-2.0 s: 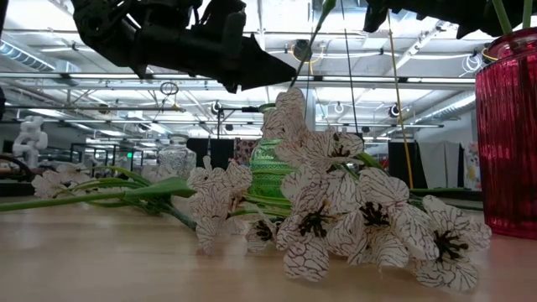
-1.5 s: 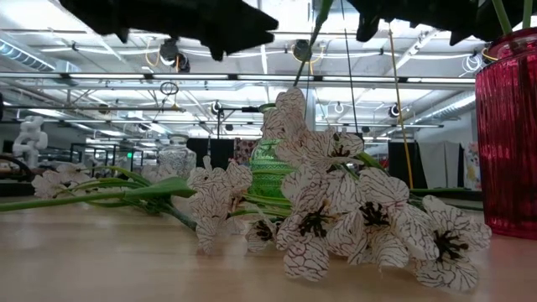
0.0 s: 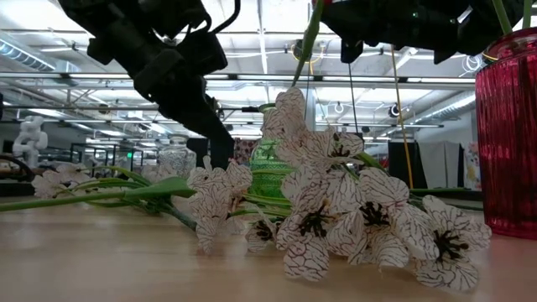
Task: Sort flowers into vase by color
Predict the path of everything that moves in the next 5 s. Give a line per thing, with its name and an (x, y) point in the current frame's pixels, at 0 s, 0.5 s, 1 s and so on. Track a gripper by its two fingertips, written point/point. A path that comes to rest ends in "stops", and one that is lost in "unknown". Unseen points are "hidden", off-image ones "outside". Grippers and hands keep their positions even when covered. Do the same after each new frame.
orange-yellow tulip: (303, 57) (300, 62) (298, 66) stops
robot's left gripper: (233, 143)/(228, 139) (226, 107)/(221, 100) (216, 88)/(212, 79) (215, 90)/(214, 82) (221, 82)/(220, 81) (218, 80)/(220, 74) (163, 57)/(155, 34) (124, 119)/(117, 102) (126, 158)/(114, 141) (117, 197)/(100, 192) (100, 215)/(88, 215)
robot's right gripper: (317, 13)/(316, 15) outside/(320, 17) outside/(334, 6) outside/(356, 5) (354, 39)/(355, 46) (346, 99)/(349, 102) (349, 109)/(352, 112) stops

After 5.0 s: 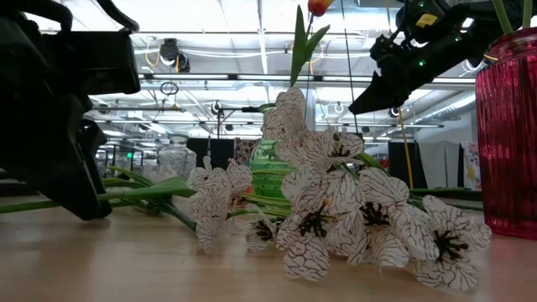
orange-yellow tulip: (136, 194) (177, 77) (201, 7) hidden hidden (271, 15) (275, 14) (285, 7) (288, 14) (291, 15) (297, 15)
robot's left gripper: (100, 215)/(88, 215) (75, 116)/(74, 115) outside outside outside outside outside outside outside outside outside
robot's right gripper: (350, 109)/(353, 112) (350, 109)/(352, 112) (349, 109)/(352, 112) (349, 109)/(352, 112) (350, 109)/(353, 112) (353, 115)/(356, 117) (352, 16)/(351, 29) outside outside outside outside

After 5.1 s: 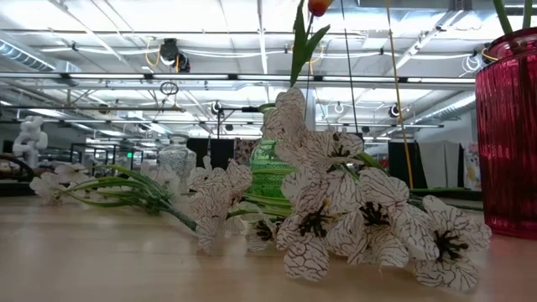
orange-yellow tulip: (299, 15) (301, 23) (303, 31) (308, 43) (308, 44) (302, 47) (288, 43) (274, 39) (260, 46) (255, 54) (258, 65)
robot's left gripper: outside outside outside outside outside outside outside outside outside outside (259, 34)/(260, 30)

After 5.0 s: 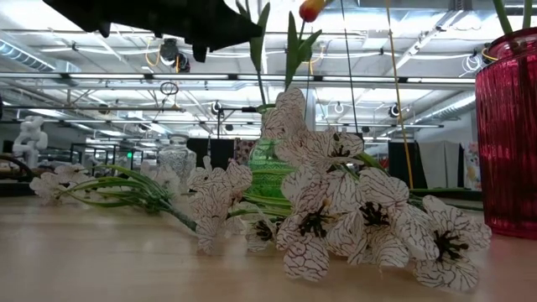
flower with leafy green stem: hidden hidden hidden hidden hidden hidden hidden hidden hidden (203, 104) (179, 65)
robot's left gripper: (259, 34)/(260, 30) (239, 48)/(241, 36) (195, 62)/(197, 58) (194, 124)/(198, 127) (203, 162)/(208, 167) (202, 189)/(206, 195) (205, 193)/(207, 196) (212, 188)/(212, 188) (214, 158)/(215, 158) (209, 98)/(209, 98) (193, 59)/(193, 59)

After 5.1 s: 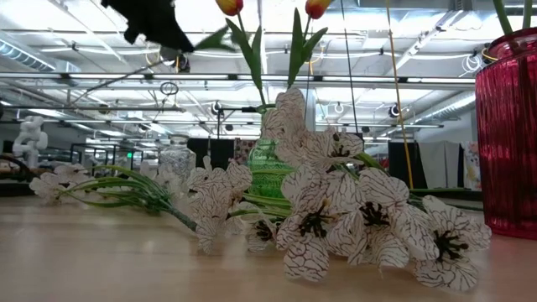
flower with leafy green stem: (174, 57) (134, 27) hidden hidden hidden hidden hidden hidden hidden hidden hidden
robot's left gripper: (192, 49)/(192, 49) outside outside outside outside outside outside outside outside outside outside

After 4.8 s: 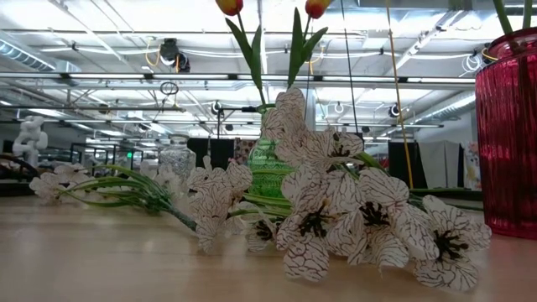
flower with leafy green stem: hidden hidden (489, 22) (490, 23) (492, 26) (493, 27) (494, 28) (494, 29) stops

